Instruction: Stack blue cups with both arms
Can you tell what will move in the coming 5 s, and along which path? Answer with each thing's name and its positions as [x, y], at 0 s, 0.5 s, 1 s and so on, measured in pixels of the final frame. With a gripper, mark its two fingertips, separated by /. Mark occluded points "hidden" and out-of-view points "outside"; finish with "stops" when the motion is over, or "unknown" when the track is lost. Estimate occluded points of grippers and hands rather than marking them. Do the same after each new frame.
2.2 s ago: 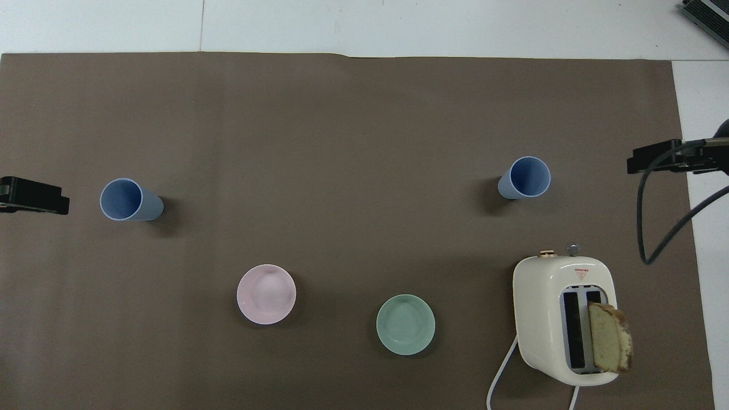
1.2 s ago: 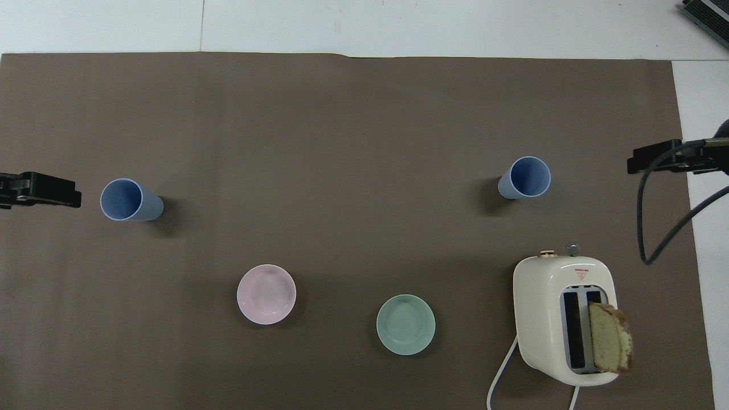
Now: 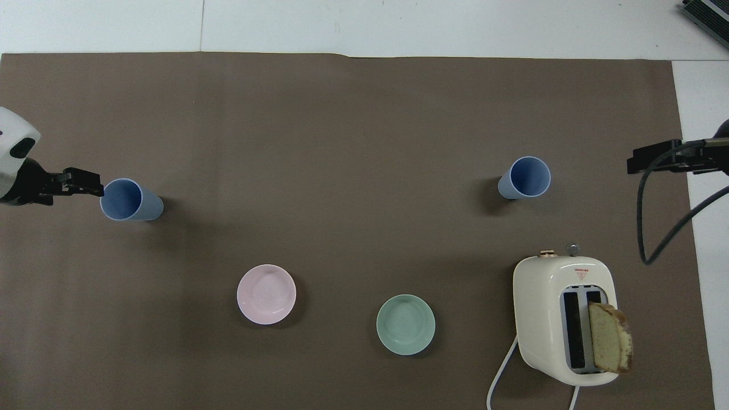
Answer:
blue cup: [130, 200] [130, 200] [122, 187] [167, 153] [272, 156] [325, 170] [341, 175] stops
robot's left gripper: [113, 191]/[69, 200] [115, 196]/[84, 203] [97, 185]/[95, 186] [116, 141]/[114, 142] [257, 160]/[254, 161] [306, 172]/[304, 172] [321, 176]/[319, 176] [329, 168]/[301, 177] [263, 145]/[216, 156] [159, 157]/[104, 159] [113, 172]/[52, 170]
robot's right gripper: [694, 166]/[632, 166] [694, 166]/[632, 166] [694, 166]/[632, 166] [694, 166]/[632, 166] [694, 166]/[632, 166] [694, 166]/[632, 166] [694, 166]/[632, 166] [694, 166]/[632, 166] [682, 160]/[622, 161] [634, 163]/[582, 164] [594, 164]/[550, 164]

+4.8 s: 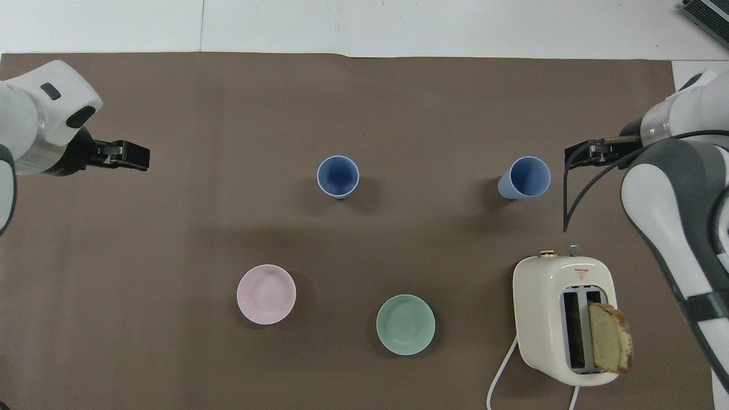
blue cup: [525, 179] [525, 179] [525, 179] [525, 179] [515, 176] [497, 166] [439, 147] [364, 151] [342, 159] [339, 161] [339, 164]
robot's left gripper: [131, 165]/[73, 164] [95, 184]/[29, 181] [81, 202]/[12, 199] [75, 199]/[5, 196] [74, 203]/[3, 200] [71, 208]/[0, 205] stops
robot's right gripper: [609, 162]/[561, 162] [583, 165]/[539, 166] [570, 173]/[528, 174] [556, 176]/[533, 176] [534, 175]/[531, 175] [489, 157]/[487, 157] [421, 146]/[418, 146] [376, 159]/[373, 159] [370, 161]/[367, 161] [365, 162]/[362, 161] [364, 165]/[361, 164]

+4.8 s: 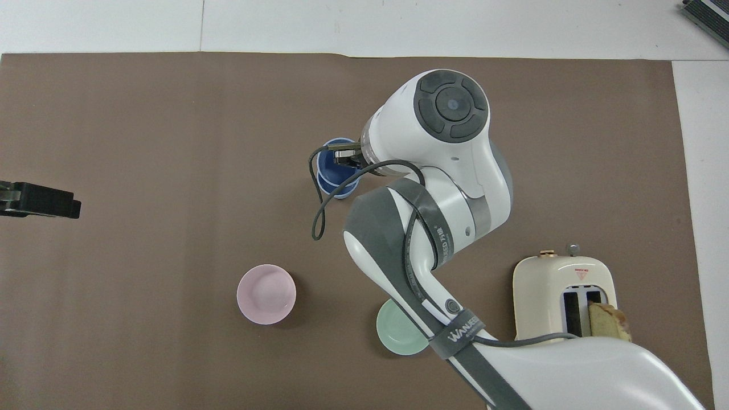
robot's right gripper: [364, 163]/[361, 163] [364, 168]/[362, 168] [361, 166]/[359, 166] [372, 166]/[348, 166] [409, 149]/[364, 148] [506, 130]/[457, 128] [583, 136]/[528, 136] [650, 142]/[592, 144] [686, 143]/[625, 146] stops

